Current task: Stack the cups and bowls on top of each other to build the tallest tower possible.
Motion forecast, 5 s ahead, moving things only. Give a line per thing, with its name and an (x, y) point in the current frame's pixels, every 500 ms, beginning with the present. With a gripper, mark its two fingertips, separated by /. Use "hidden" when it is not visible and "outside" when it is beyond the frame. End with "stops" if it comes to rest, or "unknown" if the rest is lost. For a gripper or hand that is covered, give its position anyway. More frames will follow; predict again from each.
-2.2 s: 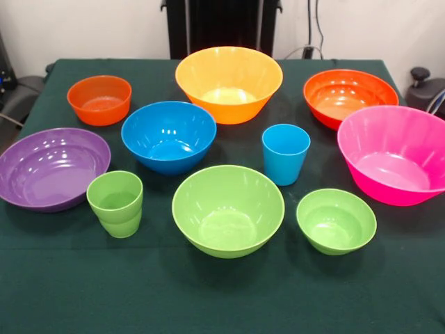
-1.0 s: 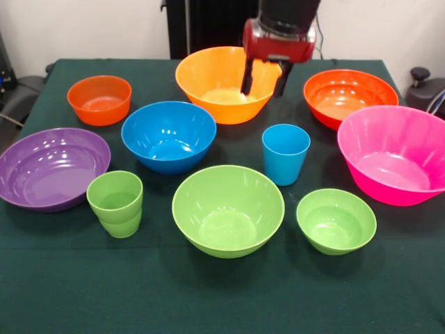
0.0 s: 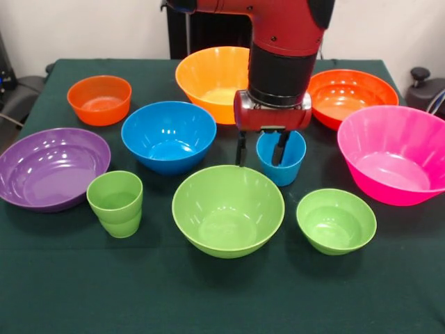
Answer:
gripper: (274, 164)/(248, 164) (274, 166)/(246, 167) (273, 162)/(245, 165) (278, 161)/(247, 164) (249, 189)/(217, 195) (222, 211)/(189, 220) (200, 217)/(167, 225) (172, 206)/(137, 213) (142, 167)/(104, 171) (130, 143)/(94, 148) (124, 150)/(92, 155)

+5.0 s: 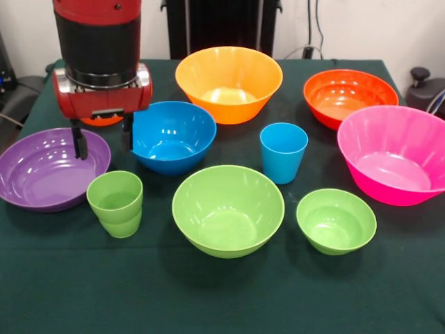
green cup: (115, 204) (115, 204) (115, 204) (115, 204) (115, 204) (132, 199) (128, 199) (122, 202) (104, 203) (67, 194) (60, 194)
shallow purple bowl: (53, 170) (53, 170) (53, 170) (53, 170) (53, 170) (53, 170) (53, 170) (53, 170) (51, 168) (43, 162) (38, 156)
gripper: (124, 151)/(92, 155) (136, 161)/(106, 166) (137, 161)/(107, 166) (139, 162)/(110, 168) (161, 171)/(134, 178) (186, 182)/(161, 190) (184, 192)/(159, 200) (169, 209)/(143, 216) (133, 207)/(129, 208) (96, 190)/(96, 190) (86, 189)/(86, 189)

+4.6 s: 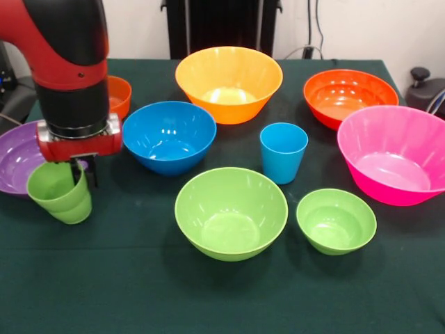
green cup: (60, 191) (65, 197) (111, 221) (149, 239) (160, 243) (162, 247) (159, 263) (177, 276) (229, 277) (281, 278) (269, 274)
large green bowl: (231, 214) (231, 214) (235, 214) (242, 213) (250, 213) (252, 212) (252, 212) (252, 212) (252, 209) (252, 207) (252, 206)
gripper: (90, 188)/(90, 188) (95, 194)/(95, 194) (136, 220)/(136, 220) (182, 237)/(182, 237) (190, 241)/(190, 241) (190, 243)/(190, 243) (189, 262)/(189, 262) (196, 275)/(196, 275) (253, 273)/(253, 273) (310, 275)/(310, 275) (296, 274)/(296, 274)

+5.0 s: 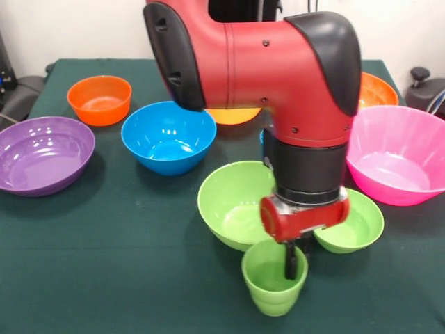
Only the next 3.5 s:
green cup: (275, 276) (218, 257) (194, 223) (183, 201) (196, 205) (194, 210) (187, 217) (186, 222)
blue cup: (284, 153) (284, 153) (291, 149) (302, 143) (315, 137) stops
large green bowl: (252, 207) (249, 198) (248, 186) (250, 175) (258, 169) (260, 166) stops
gripper: (305, 275)/(305, 275) (247, 259)/(247, 259) (203, 216)/(203, 216) (206, 204)/(206, 204) (224, 208)/(224, 208) (221, 211)/(221, 211) (212, 219)/(212, 219) (213, 226)/(213, 226)

